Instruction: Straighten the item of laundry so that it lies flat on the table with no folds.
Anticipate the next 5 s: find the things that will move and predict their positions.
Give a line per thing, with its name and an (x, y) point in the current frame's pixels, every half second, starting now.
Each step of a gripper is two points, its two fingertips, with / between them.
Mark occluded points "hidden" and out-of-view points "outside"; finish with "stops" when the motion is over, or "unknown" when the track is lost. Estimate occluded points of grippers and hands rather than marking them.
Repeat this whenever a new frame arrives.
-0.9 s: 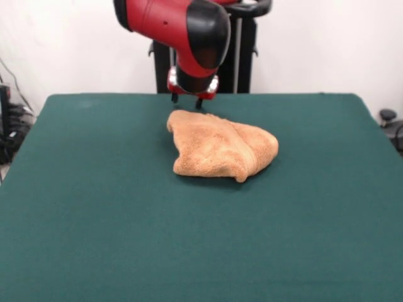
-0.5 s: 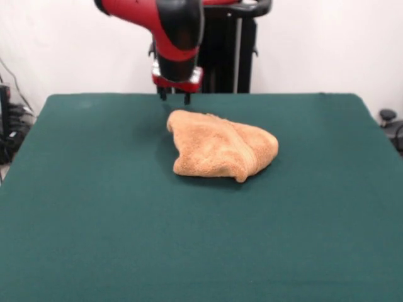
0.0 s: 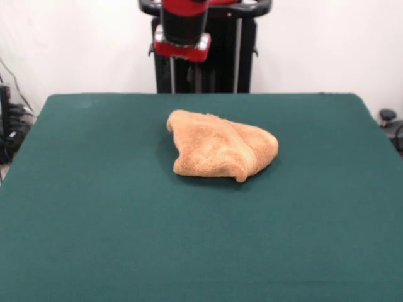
gripper: (187, 83)/(169, 79) (198, 79)/(179, 75) (195, 100)/(176, 97) (198, 121)/(180, 118) (199, 129)/(180, 126) (199, 129)/(180, 125) (199, 129)/(180, 125) (199, 129)/(180, 125) (199, 128)/(180, 124) (202, 122)/(183, 118) (205, 108)/(184, 103)

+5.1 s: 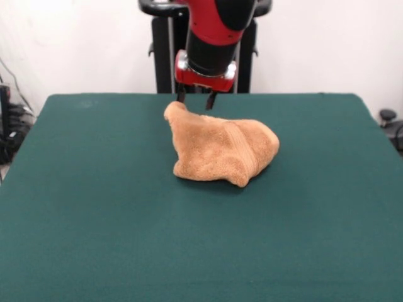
orange towel: (220, 147) (219, 148) (215, 153) (211, 156) (208, 159) (208, 159) (209, 157) (209, 157) (209, 158) (207, 161) (207, 162)
gripper: (204, 109)/(184, 104) (204, 121)/(184, 117) (198, 143)/(178, 138) (194, 156)/(173, 151) (182, 158)/(182, 158) (181, 159)/(181, 159) (202, 137)/(202, 137) (220, 110)/(220, 110) (209, 131)/(209, 131) (192, 166)/(188, 165) (195, 168)/(176, 161)

